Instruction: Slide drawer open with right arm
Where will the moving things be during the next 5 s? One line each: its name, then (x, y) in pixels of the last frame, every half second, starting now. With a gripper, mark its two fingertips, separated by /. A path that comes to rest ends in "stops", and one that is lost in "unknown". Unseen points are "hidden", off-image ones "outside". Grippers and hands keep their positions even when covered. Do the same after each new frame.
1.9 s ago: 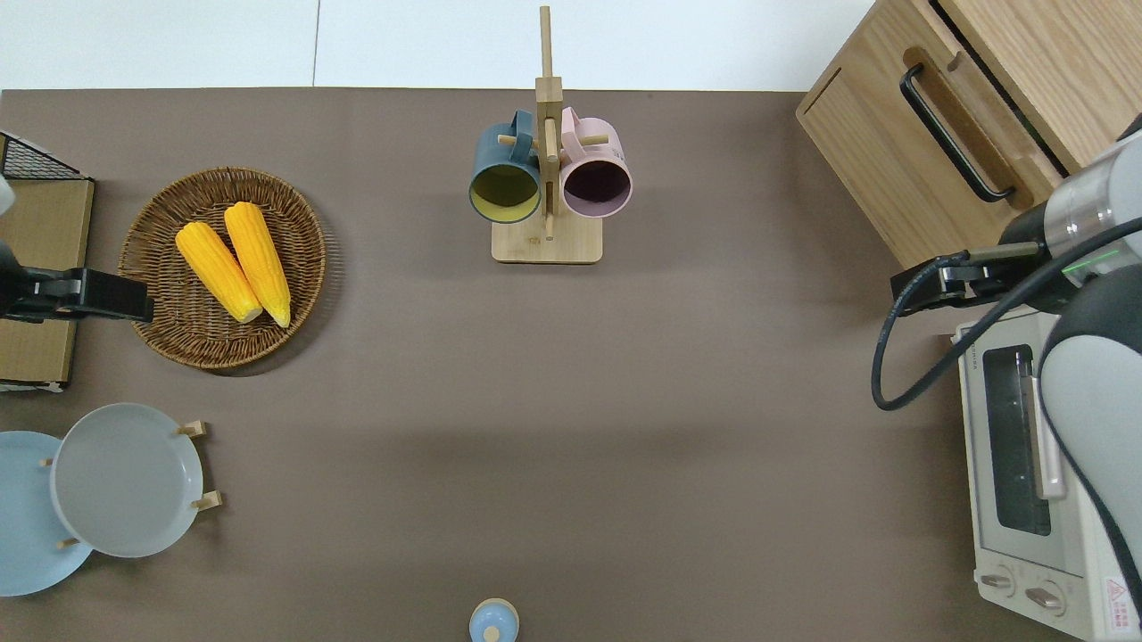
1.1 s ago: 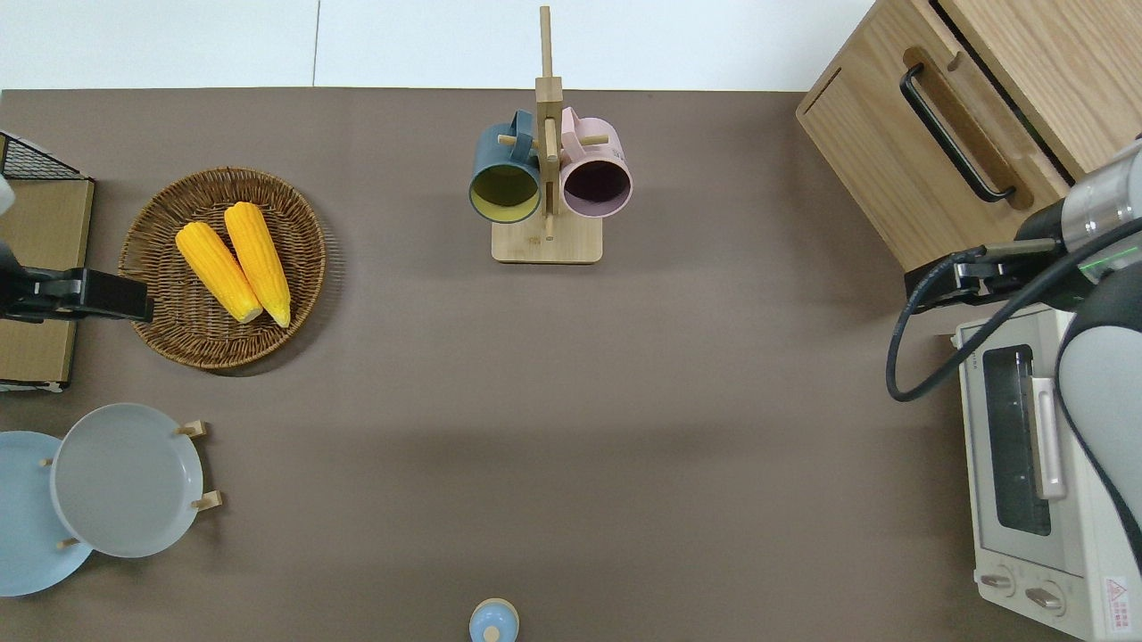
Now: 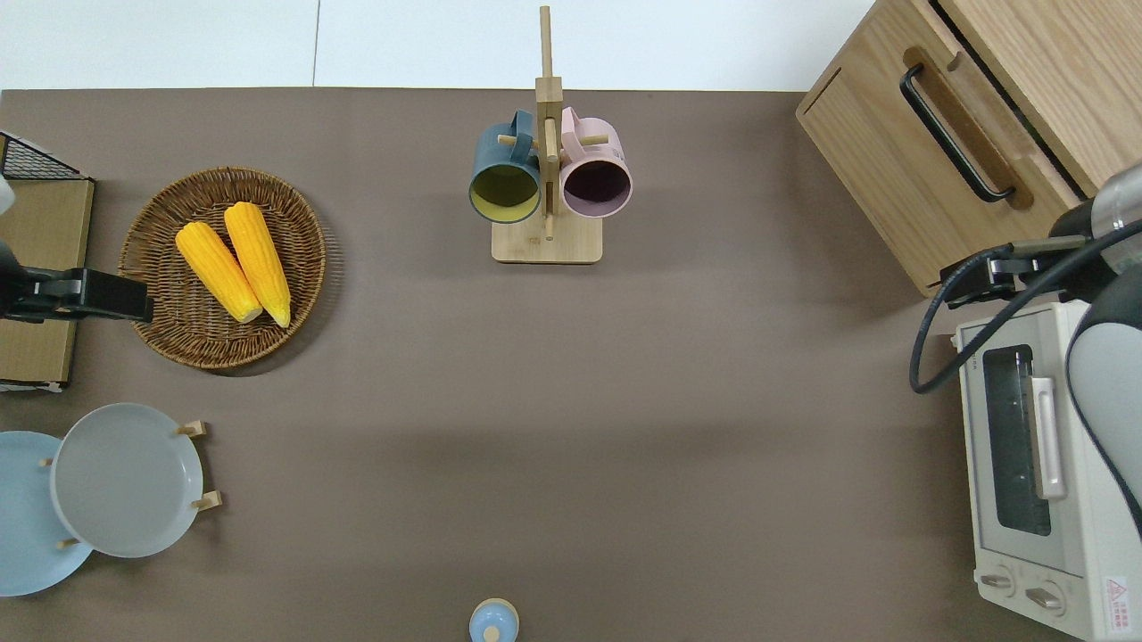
right gripper: (944, 280)/(946, 296) (947, 277)/(949, 291) (965, 262)/(963, 275) (1075, 174)/(1063, 187) (1027, 129)/(1014, 143) (986, 110)/(973, 128) (964, 118)/(949, 136) (972, 109)/(956, 131) (974, 109)/(958, 130) (964, 122)/(957, 132) (950, 131)/(943, 140)

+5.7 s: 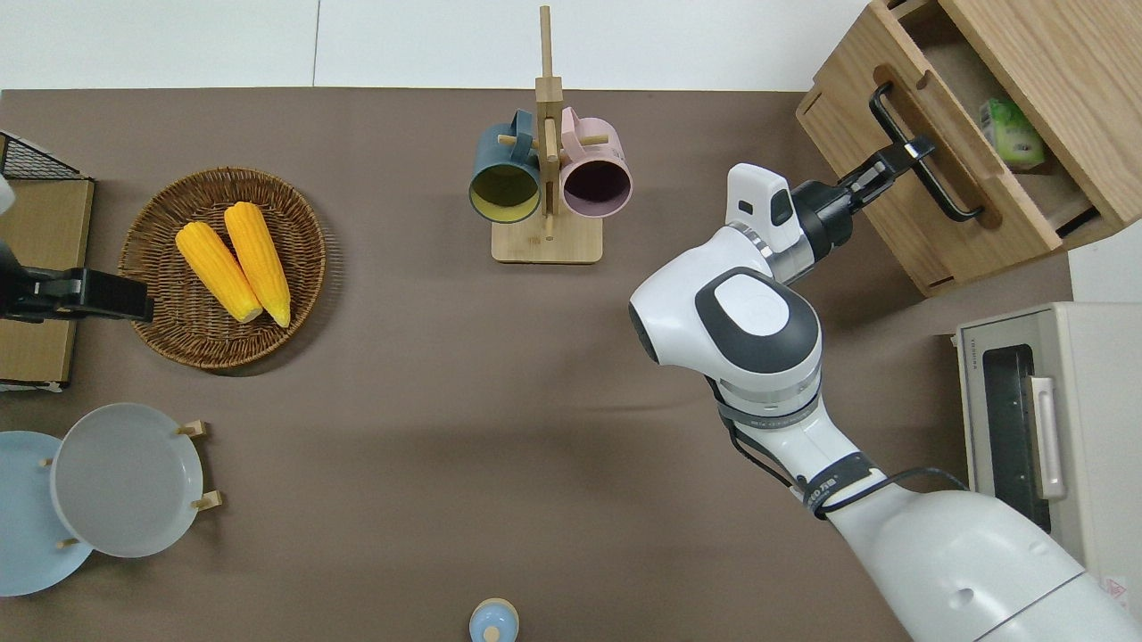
wooden drawer with black handle: (1022, 107) (975, 133) (940, 153) (894, 182) (878, 192) stops
small green carton: (1012, 134) (965, 162) (930, 184) (881, 215) (864, 226) stops
right gripper: (930, 143)/(924, 152) (873, 175)/(870, 183) (833, 198)/(830, 207) (780, 234)/(778, 243) (761, 246)/(759, 254) (755, 251)/(753, 260) (752, 256)/(751, 266) (750, 261)/(748, 272) (737, 274)/(738, 284) (742, 287)/(743, 297) (787, 303)/(784, 317)

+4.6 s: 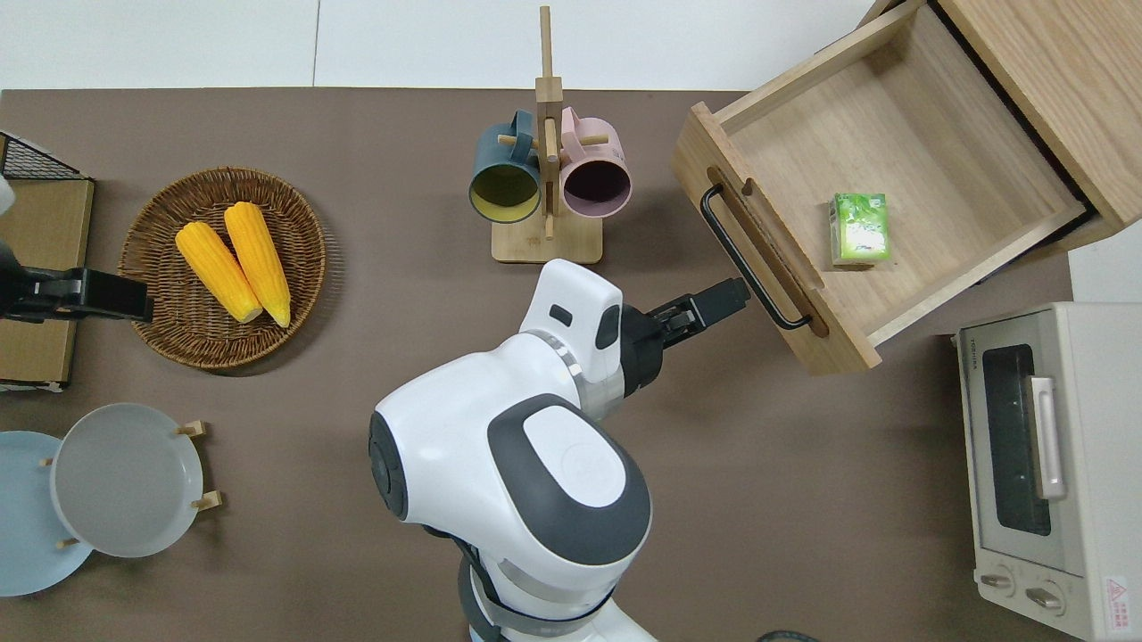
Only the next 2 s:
right gripper: (744, 289)/(744, 300) (772, 313)/(772, 327) (794, 330)/(799, 346) (914, 305)/(917, 322) (955, 292)/(955, 310)

